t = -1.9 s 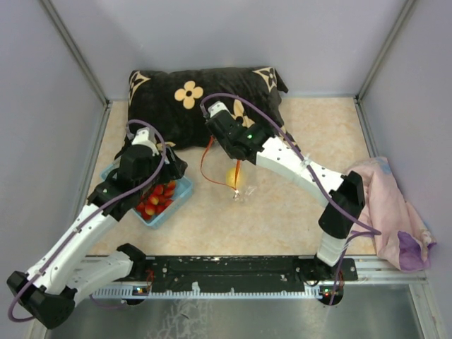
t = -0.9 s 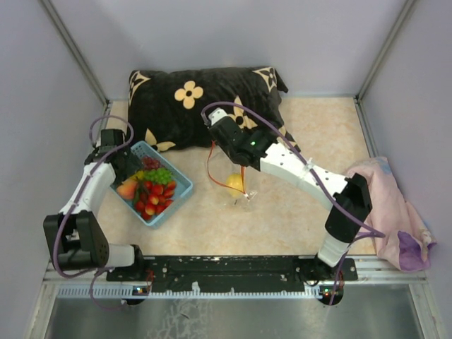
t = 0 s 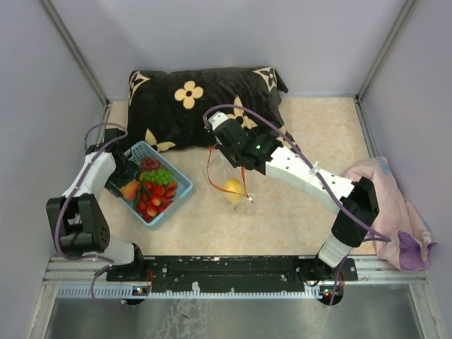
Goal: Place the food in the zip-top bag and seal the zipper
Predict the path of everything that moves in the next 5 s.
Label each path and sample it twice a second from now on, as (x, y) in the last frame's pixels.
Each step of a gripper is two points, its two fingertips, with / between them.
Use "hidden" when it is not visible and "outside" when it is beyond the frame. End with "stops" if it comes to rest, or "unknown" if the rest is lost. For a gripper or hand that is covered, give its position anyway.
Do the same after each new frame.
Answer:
clear zip-top bag with orange zipper: (230, 179) (230, 179) (230, 179) (231, 178) (231, 177) (229, 177) (224, 176) (221, 174) stops
yellow lemon: (234, 190) (234, 190) (234, 191) (235, 189) (235, 187) (233, 187) (226, 185) (224, 180) (227, 177) (224, 177) (223, 179)
orange-pink peach: (130, 189) (129, 184) (128, 179) (131, 165) (140, 155) (169, 159) (195, 157) (207, 156) (215, 173) (219, 188) (219, 190)
robot's left gripper: (121, 195)/(135, 180) (126, 198)/(141, 184) (119, 188)/(134, 174) (111, 170)/(128, 156) (138, 163)/(153, 155) (166, 164)/(177, 161) (198, 160)/(208, 161) (207, 157)/(220, 159) (204, 168)/(220, 170) (190, 160)/(210, 161) (154, 164)/(177, 156)
robot's right gripper: (235, 154)/(235, 154) (234, 154)/(235, 154) (235, 154)/(235, 154) (238, 151)/(239, 151) (237, 151)/(237, 150) (235, 152)/(235, 151) (229, 153)/(229, 152) (224, 152)/(225, 151) (221, 154)/(222, 154) (219, 153)/(220, 153) (223, 154)/(223, 154)

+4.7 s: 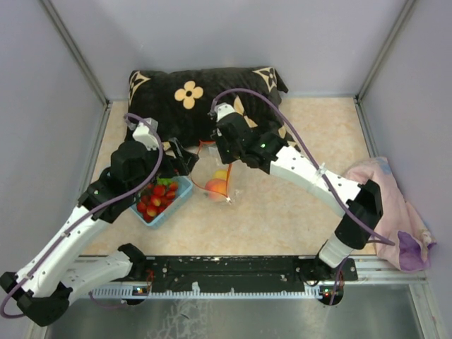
clear zip-top bag with orange zipper: (215, 174) (220, 175) (223, 176) (225, 179) (225, 179) (225, 179) (226, 181) (224, 177) stops
yellow lemon: (222, 178) (225, 181) (227, 181) (229, 184) (229, 185) (229, 185) (229, 186) (228, 182) (227, 179) stops
orange-pink peach: (216, 189) (222, 191) (225, 192) (227, 195) (227, 196) (227, 196) (227, 197) (226, 193) (224, 190) (221, 192) (220, 192)
yellow starfruit: hidden (134, 174) (134, 174) (132, 174) (133, 174) (133, 176) (127, 170) (152, 154) (178, 142) (206, 153) (213, 167)
robot's left gripper: (175, 158)/(197, 156) (134, 169)/(155, 154) (127, 182)/(142, 162) (124, 184)/(136, 166) (129, 184)/(137, 168) (129, 185)/(136, 172) (121, 178)/(129, 165) (140, 156)/(153, 146) (176, 141)/(189, 138) (210, 150)/(222, 157) (213, 163)/(223, 178)
robot's right gripper: (220, 153)/(221, 153) (224, 154)/(225, 154) (228, 157)/(229, 156) (228, 158)/(228, 157) (228, 158)/(228, 158) (227, 159)/(228, 158) (227, 161)/(228, 161) (226, 156)/(227, 155) (226, 154)/(226, 154) (224, 155)/(225, 155) (221, 157)/(222, 157)

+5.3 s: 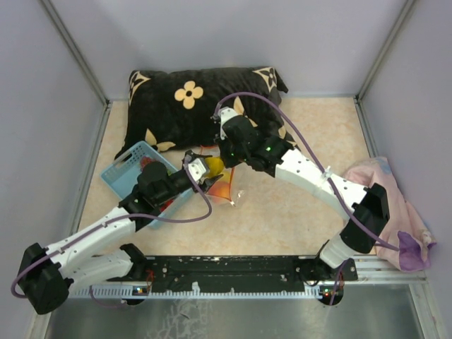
yellow starfruit: (214, 167) (218, 172) (220, 172) (220, 173) (221, 173) (222, 174) (222, 174) (222, 174) (222, 174) (220, 174) (218, 174)
purple grape bunch: (150, 165) hidden hidden (150, 165) (150, 165) (150, 165) (151, 164) (150, 164) (138, 158) (140, 151) (168, 152)
robot's left gripper: (213, 158)/(223, 174) (208, 150)/(222, 170) (189, 146)/(208, 157) (156, 156)/(175, 151) (136, 166)/(152, 156) (137, 170)/(147, 158) (141, 167)/(149, 158) (140, 160)/(140, 160) (127, 144)/(127, 144) (136, 133)/(136, 133) (167, 132)/(167, 132)

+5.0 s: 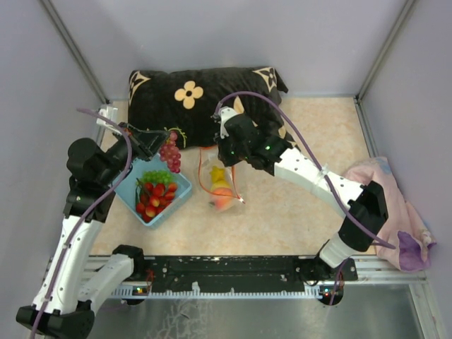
yellow starfruit: (218, 174) (215, 174) (216, 174) (218, 174) (218, 172) (219, 171) (220, 170) (221, 171) (222, 172) (224, 172) (231, 170)
purple grape bunch: (170, 152) (197, 156) (208, 167) (210, 176) (213, 179) (214, 179) (213, 179) (215, 180) (216, 180) (218, 180) (224, 179)
green grape bunch: (157, 177) (157, 177) (157, 177) (157, 177) (157, 177) (157, 177) (157, 177) (157, 177) (157, 177) (154, 169) (154, 156)
robot's left gripper: (169, 132)/(169, 132) (198, 136)/(198, 136) (214, 151)/(214, 151) (208, 150)/(214, 155) (177, 139)/(194, 140) (151, 168)/(165, 156) (154, 184)/(164, 170) (151, 182)/(159, 168) (151, 182)/(156, 174) (152, 169)/(152, 169) (148, 147)/(148, 147)
robot's right gripper: (219, 157)/(220, 156) (216, 157)/(216, 156) (215, 155)/(216, 155) (216, 155)/(216, 155) (218, 154)/(218, 153) (220, 154)/(220, 154) (223, 158)/(224, 158) (223, 159)/(224, 158) (224, 158)/(224, 158) (226, 157)/(227, 157) (228, 152)/(228, 151)

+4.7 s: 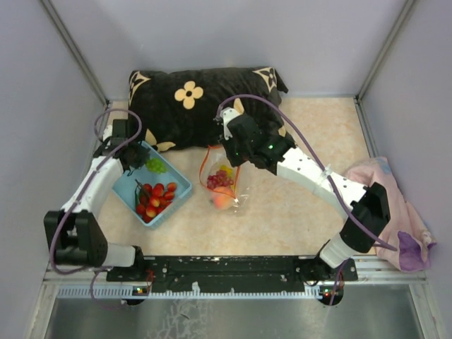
clear zip-top bag with orange zipper: (225, 179) (229, 177) (229, 177) (228, 177) (227, 177) (226, 178) (222, 176) (217, 172) (215, 169) (220, 167) (225, 165)
yellow lemon: (228, 189) hidden hidden hidden (240, 189) (240, 188) (239, 187) hidden hidden hidden hidden
orange-pink peach: (222, 198) (230, 196) (232, 196) (232, 197) (231, 197) (228, 197) (221, 195) (210, 191) (207, 189) (219, 189) (230, 189)
yellow starfruit: (226, 172) (233, 169) (234, 168) hidden hidden hidden hidden hidden (207, 161) (218, 160) (228, 159)
purple grape bunch: (220, 180) (226, 179) (227, 178) (228, 179) (229, 179) hidden hidden hidden hidden hidden (221, 168)
green grape bunch: (151, 163) (162, 153) (188, 150) (208, 160) (220, 169) (220, 172) (217, 171) (213, 166) (214, 163) (225, 163) (235, 164)
robot's left gripper: (147, 158)/(147, 158) (155, 137)/(155, 137) (192, 141)/(192, 141) (217, 148)/(217, 148) (224, 165)/(227, 166) (213, 159)/(224, 160) (196, 164)/(209, 163) (201, 167)/(201, 167) (201, 154)/(201, 154) (200, 155)/(200, 155) (194, 154)/(200, 154)
robot's right gripper: (228, 156)/(229, 156) (228, 151)/(229, 151) (227, 151)/(228, 151) (226, 152)/(227, 151) (225, 150)/(226, 150) (225, 150)/(225, 150) (225, 151)/(226, 150) (228, 149)/(229, 148) (237, 150)/(242, 148) (237, 137)/(237, 137) (239, 143)/(239, 143)

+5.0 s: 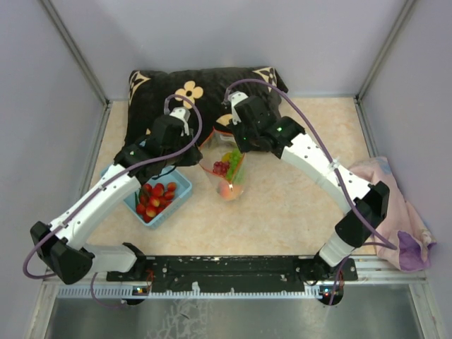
clear zip-top bag with orange zipper: (225, 165) (227, 162) (226, 163) (232, 166) (235, 165) (235, 167) (233, 169) (232, 169) (231, 170) (229, 172) (227, 173)
orange-pink peach: (230, 189) (230, 188) (230, 188) (238, 189) (247, 188) (248, 189) (248, 190) (246, 189) stops
purple grape bunch: (221, 168) (222, 166) (221, 167) (226, 170) (232, 170) (232, 172) (229, 174) (227, 173) hidden hidden hidden
green grape bunch: (234, 164) (235, 165) (235, 164) (240, 163) (244, 162) (244, 163) (240, 165) (236, 163) (237, 165) (239, 168) (238, 169)
red lychee bunch: (155, 199) (155, 199) (155, 199) (155, 199) (156, 198) (152, 175) (164, 155) (181, 157) (202, 166) (216, 171) (216, 172)
robot's left gripper: (196, 155)/(200, 155) (154, 162)/(167, 156) (131, 189)/(147, 180) (134, 189)/(146, 181) (144, 186)/(144, 186) (139, 161)/(139, 161) (150, 136)/(150, 136) (165, 130)/(165, 130) (204, 144)/(204, 144) (216, 150)/(216, 150) (209, 150)/(209, 150)
robot's right gripper: (239, 143)/(239, 143) (238, 145)/(238, 145) (238, 143)/(238, 143) (243, 140)/(244, 139) (245, 138)/(245, 138) (244, 139)/(244, 139) (238, 141)/(238, 140) (234, 141)/(234, 141) (230, 142)/(231, 142) (229, 143)/(229, 143) (225, 145)/(225, 145)

